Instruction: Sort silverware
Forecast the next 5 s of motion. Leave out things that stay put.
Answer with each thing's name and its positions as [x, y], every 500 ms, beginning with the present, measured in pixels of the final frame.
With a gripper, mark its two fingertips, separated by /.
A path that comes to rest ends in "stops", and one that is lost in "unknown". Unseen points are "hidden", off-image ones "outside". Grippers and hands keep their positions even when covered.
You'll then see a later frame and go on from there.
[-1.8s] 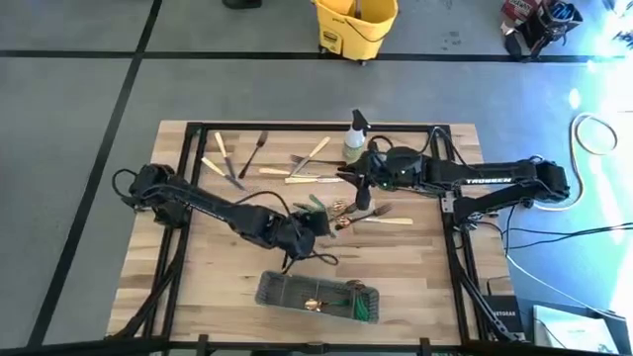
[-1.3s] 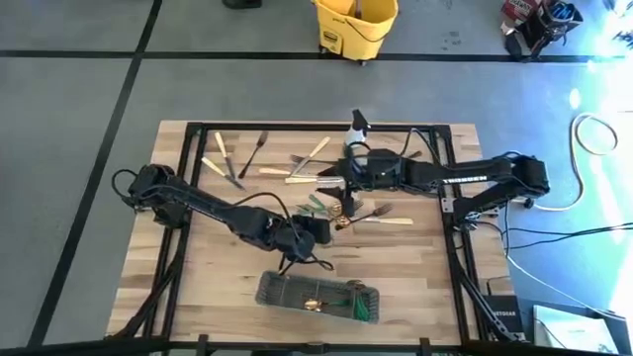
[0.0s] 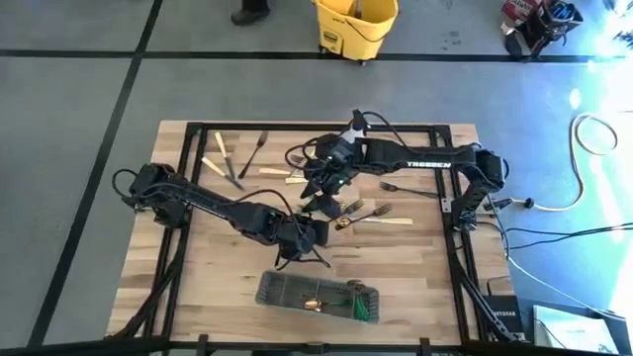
green-handled gold spoon: [318, 226] [318, 227] [318, 228] [317, 229] [316, 230] [318, 236] [324, 220] [339, 227] [353, 240] [359, 267] [363, 290]
left gripper: [322, 228]/[320, 224] [322, 229]/[320, 225] [322, 230]/[320, 226] [322, 231]/[319, 227] [321, 232]/[318, 228] [327, 228]/[310, 222] [323, 220]/[307, 210] [321, 215]/[315, 201] [318, 205]/[319, 189] [308, 182]/[310, 167] [304, 194]/[305, 180]
right gripper: [302, 211]/[301, 197] [304, 211]/[302, 197] [303, 212]/[303, 199] [304, 214]/[302, 204] [307, 216]/[303, 210] [309, 218]/[306, 215] [319, 201]/[316, 198] [340, 202]/[339, 199] [359, 211]/[359, 207] [365, 240]/[364, 236] [361, 266]/[361, 262]

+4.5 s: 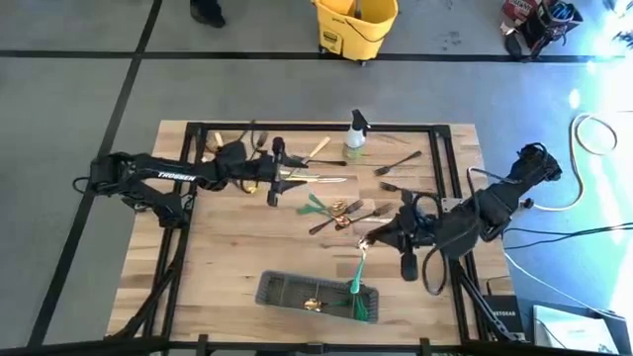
green-handled gold spoon: [359, 267] [363, 290] [359, 304] stops
left gripper: [308, 182]/[310, 167] [304, 194]/[305, 180] [288, 210]/[289, 198] [285, 211]/[286, 200] [282, 212]/[283, 201] [282, 213]/[283, 202] [282, 213]/[283, 202] [282, 213]/[283, 202] [282, 213]/[283, 202] [284, 209]/[286, 196] [296, 205]/[297, 192]
right gripper: [365, 240]/[364, 236] [361, 266]/[361, 262] [355, 284]/[355, 280] [356, 284]/[357, 278] [358, 285]/[359, 275] [357, 284]/[358, 267] [361, 272]/[362, 250] [373, 236]/[375, 216] [382, 204]/[385, 188] [377, 195]/[380, 180] [365, 196]/[368, 182]

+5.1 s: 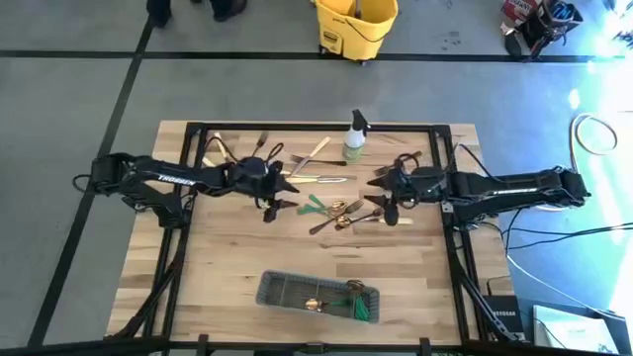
green-handled gold spoon: [321, 209] [321, 209] [321, 209] [321, 209] [322, 208] [322, 207] [320, 207] [315, 204] [311, 201] stops
left gripper: [299, 205]/[300, 192] [300, 181]/[298, 167] [313, 203]/[316, 189] [320, 208]/[323, 195] [325, 211]/[327, 200] [327, 211]/[327, 204] [326, 211]/[326, 205] [320, 207]/[320, 202] [316, 203]/[317, 197] stops

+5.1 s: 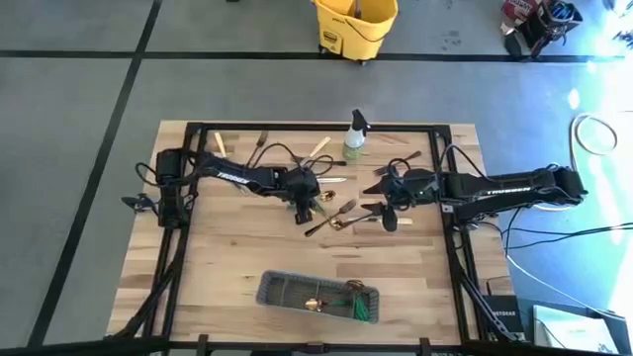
green-handled gold spoon: [311, 201] [311, 201] [310, 201] [313, 196] [320, 191] [322, 189] stops
left gripper: [316, 205]/[318, 196] [316, 204]/[316, 197] [315, 202]/[315, 197] [317, 197]/[317, 193] [324, 190]/[324, 186] [326, 186]/[326, 182] [324, 185]/[324, 181] [323, 185]/[323, 181] [323, 185]/[323, 181] [323, 186]/[323, 178] [324, 189]/[324, 172]
right gripper: [360, 206]/[362, 192] [360, 206]/[362, 192] [359, 205]/[362, 191] [359, 198]/[362, 185] [354, 186]/[361, 177] [345, 182]/[352, 174] [341, 181]/[348, 172] [339, 180]/[343, 173] [336, 179]/[337, 174] [337, 179]/[337, 175] [342, 178]/[342, 175]

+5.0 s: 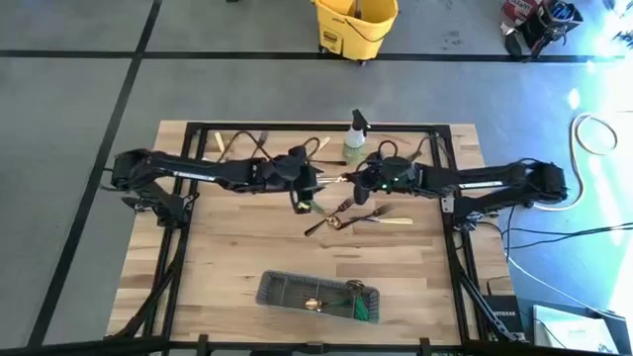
green-handled gold spoon: [325, 189] [347, 196] [340, 226] [332, 251] [335, 267] [337, 283] [341, 300] stops
left gripper: [324, 189]/[324, 172] [326, 198]/[324, 181] [324, 211]/[323, 195] [315, 218]/[316, 203] [315, 217]/[316, 202] [315, 217]/[315, 201] [315, 217]/[315, 201] [309, 234]/[315, 219] [311, 224]/[317, 210] [313, 214]/[319, 201] [319, 215]/[326, 202]
right gripper: [342, 178]/[342, 175] [367, 183]/[367, 180] [358, 207]/[358, 203] [339, 231]/[338, 227] [339, 249]/[337, 245] [339, 266]/[336, 263] [347, 271]/[335, 263] [352, 262]/[341, 250] [354, 246]/[346, 234] [356, 231]/[351, 218] [358, 225]/[354, 211]

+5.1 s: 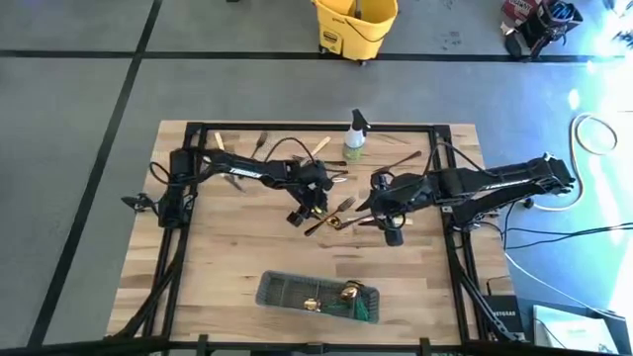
green-handled gold spoon: [321, 211] [321, 211] [322, 211] [317, 208] [315, 198] [316, 200] [328, 193] stops
dark metal fork: [329, 216] [329, 216] [329, 216] [323, 215] [319, 210] [319, 213] [331, 204] stops
left gripper: [320, 216]/[327, 203] [322, 216]/[329, 206] [324, 214]/[327, 210] [321, 213]/[324, 209] [319, 204]/[322, 201] [319, 206]/[322, 203] [331, 199]/[334, 196] stops
right gripper: [358, 224]/[355, 211] [358, 225]/[355, 212] [358, 225]/[355, 212] [361, 225]/[358, 211] [359, 214]/[357, 200] [354, 180]/[356, 169] [346, 182]/[349, 173] [343, 182]/[345, 173] [341, 188]/[343, 177] [338, 190]/[340, 180] [334, 187]/[335, 181]

